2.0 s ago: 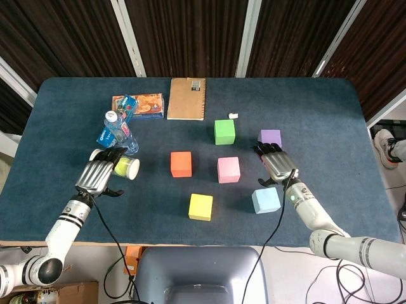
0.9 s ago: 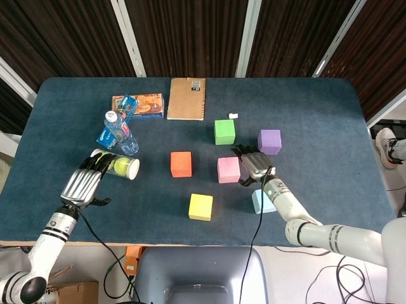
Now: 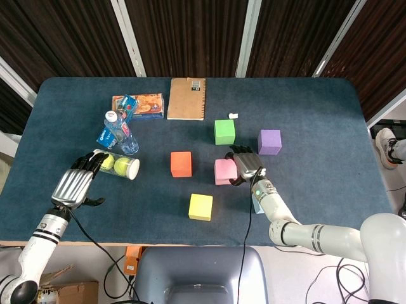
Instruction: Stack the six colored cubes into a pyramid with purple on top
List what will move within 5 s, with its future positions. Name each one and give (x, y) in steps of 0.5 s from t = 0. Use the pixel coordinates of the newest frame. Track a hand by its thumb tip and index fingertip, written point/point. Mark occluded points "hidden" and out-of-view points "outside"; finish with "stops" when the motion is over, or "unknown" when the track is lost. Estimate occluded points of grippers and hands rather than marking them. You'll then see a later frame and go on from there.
light blue cube: (266, 200) (266, 200) (266, 200) (266, 200) (266, 200) (266, 200) (266, 199) (266, 187) (261, 176) (256, 173) (252, 175)
left robot hand: (104, 199)/(108, 155) (101, 201)/(105, 156) (101, 201)/(105, 156) (98, 200)/(102, 155) (94, 201)/(97, 156) (91, 201)/(94, 156) (89, 201)/(92, 155) (88, 200)/(91, 154) stops
right robot hand: (230, 180)/(225, 157) (228, 184)/(225, 160) (229, 185)/(225, 155) (232, 187)/(226, 154) (264, 204)/(253, 170) (282, 212)/(270, 179) (275, 210)/(267, 185) (274, 198)/(270, 174) (267, 186)/(265, 163) (262, 183)/(260, 159) (258, 184)/(255, 161)

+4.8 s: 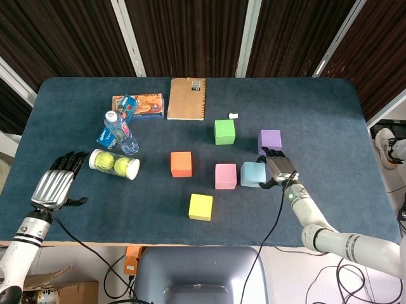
light blue cube: (253, 174) (250, 175) (246, 176) stops
left robot hand: (87, 199)/(89, 153) (87, 199)/(89, 153) (87, 199)/(88, 153) (86, 199)/(87, 153) (86, 199)/(87, 153) (94, 196)/(95, 151) (125, 194)/(129, 152) (156, 182)/(161, 144) (176, 172)/(171, 141) (184, 169)/(175, 144) (182, 172)/(174, 147)
right robot hand: (259, 184)/(257, 161) (256, 185)/(253, 162) (252, 185)/(249, 162) (249, 185)/(246, 162) (248, 186)/(244, 158) (261, 186)/(255, 152) (304, 201)/(302, 164) (329, 212)/(328, 175) (333, 212)/(333, 173) stops

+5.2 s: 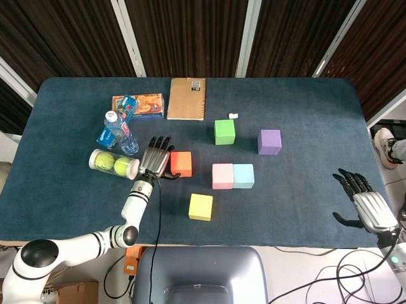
orange cube: (181, 164) (182, 164) (184, 165) (187, 171) (192, 176) (196, 176) (199, 176) (201, 177) stops
left robot hand: (180, 174)/(174, 148) (180, 175)/(177, 149) (182, 175)/(180, 151) (185, 182)/(184, 157) (189, 187)/(190, 161) (193, 186)/(193, 162) (196, 187)/(196, 162) (198, 187)/(198, 162) stops

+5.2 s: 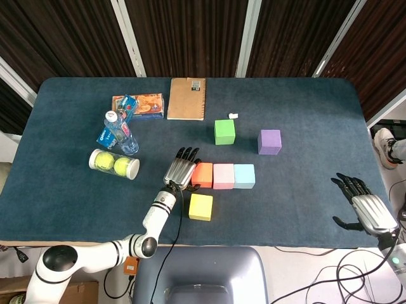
left robot hand: (200, 185)/(200, 161) (200, 185)/(201, 161) (200, 187)/(202, 161) (202, 190)/(204, 160) (196, 188)/(197, 155) (174, 186)/(172, 151) (99, 200)/(92, 162) (66, 214)/(56, 174) (60, 215)/(49, 175) stops
right robot hand: (333, 217)/(331, 179) (334, 216)/(332, 178) (334, 216)/(333, 178) (335, 216)/(333, 178) (336, 216)/(336, 177) (336, 215)/(335, 175) (308, 210)/(303, 171) (266, 208)/(256, 172) (234, 208)/(224, 176) (222, 213)/(213, 182) (215, 220)/(206, 189)

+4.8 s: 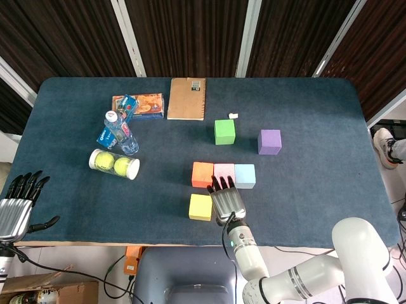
yellow cube: (200, 207) (200, 207) (200, 207) (199, 206) (202, 194) (218, 170) (218, 169) (216, 169) (215, 169) (215, 168) (216, 164)
right robot hand: (217, 219)/(207, 187) (213, 222)/(204, 191) (209, 223)/(201, 192) (207, 220)/(201, 191) (210, 207)/(204, 178) (226, 183)/(219, 154) (225, 181)/(218, 152) (223, 181)/(216, 152) (222, 181)/(214, 153) (222, 179)/(214, 152) (222, 175)/(213, 149)

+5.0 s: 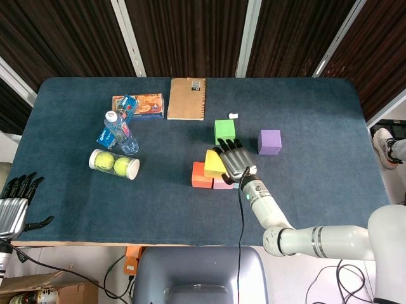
left robot hand: (53, 217)/(43, 178) (52, 217)/(42, 178) (50, 217)/(40, 178) (49, 217)/(39, 177) (50, 217)/(40, 177) (50, 217)/(39, 177) (49, 217)/(38, 177) (46, 216)/(34, 176) (36, 212)/(20, 172) (36, 207)/(21, 167) (27, 206)/(10, 167)
right robot hand: (222, 175)/(213, 149) (223, 172)/(215, 144) (224, 174)/(217, 149) (221, 174)/(214, 149) (221, 177)/(213, 152) (221, 179)/(213, 153) (221, 179)/(212, 152) (230, 174)/(221, 141) (264, 158)/(260, 123) (269, 141)/(268, 110) (239, 139)/(237, 108)

